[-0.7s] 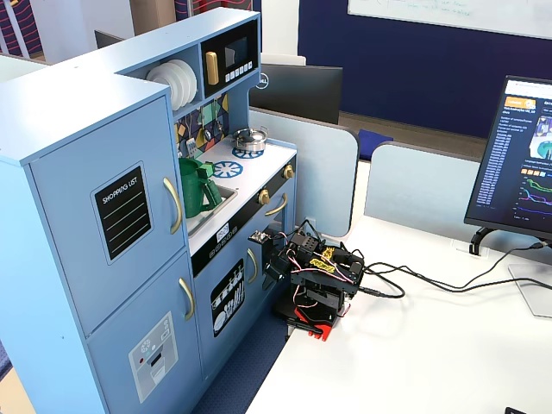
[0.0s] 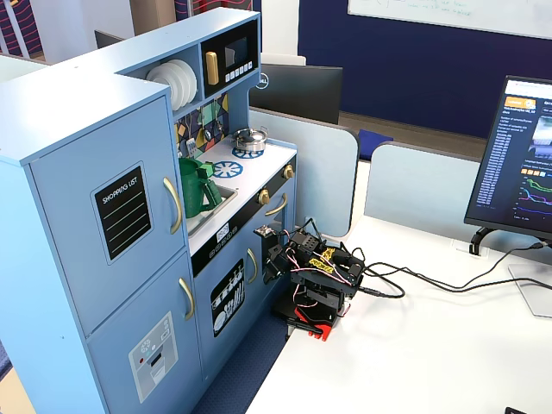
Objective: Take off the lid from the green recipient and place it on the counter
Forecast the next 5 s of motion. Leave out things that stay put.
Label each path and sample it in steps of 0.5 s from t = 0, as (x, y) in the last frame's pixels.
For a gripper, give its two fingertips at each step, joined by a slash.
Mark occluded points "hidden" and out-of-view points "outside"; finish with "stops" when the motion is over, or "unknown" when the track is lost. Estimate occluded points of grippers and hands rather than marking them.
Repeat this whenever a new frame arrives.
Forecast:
green lid: (189, 167) (189, 167) (189, 167) (189, 167) (189, 166) (188, 162) (195, 154) (231, 139) (245, 151) (242, 159) (240, 167)
black robot gripper: (264, 283)/(267, 283) (232, 217)/(244, 208) (209, 177)/(227, 162) (200, 178)/(218, 162) (195, 177)/(212, 162) (194, 170)/(209, 159) (203, 161)/(215, 152) (239, 147)/(251, 141) (250, 157)/(263, 154) (244, 162)/(260, 158) (239, 167)/(258, 162)

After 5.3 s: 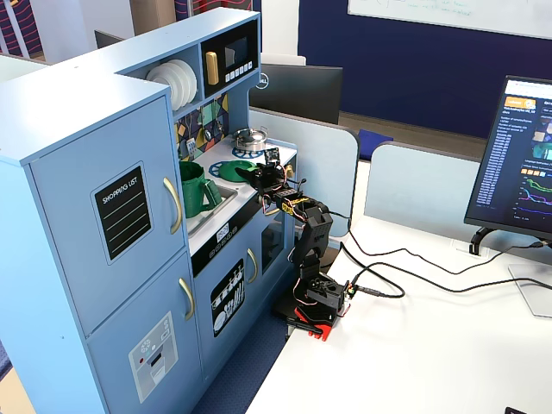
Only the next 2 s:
black robot gripper: (235, 170)/(256, 165) (240, 169)/(261, 164) (256, 238)/(264, 237) (260, 262)/(265, 262) (263, 285)/(266, 286)

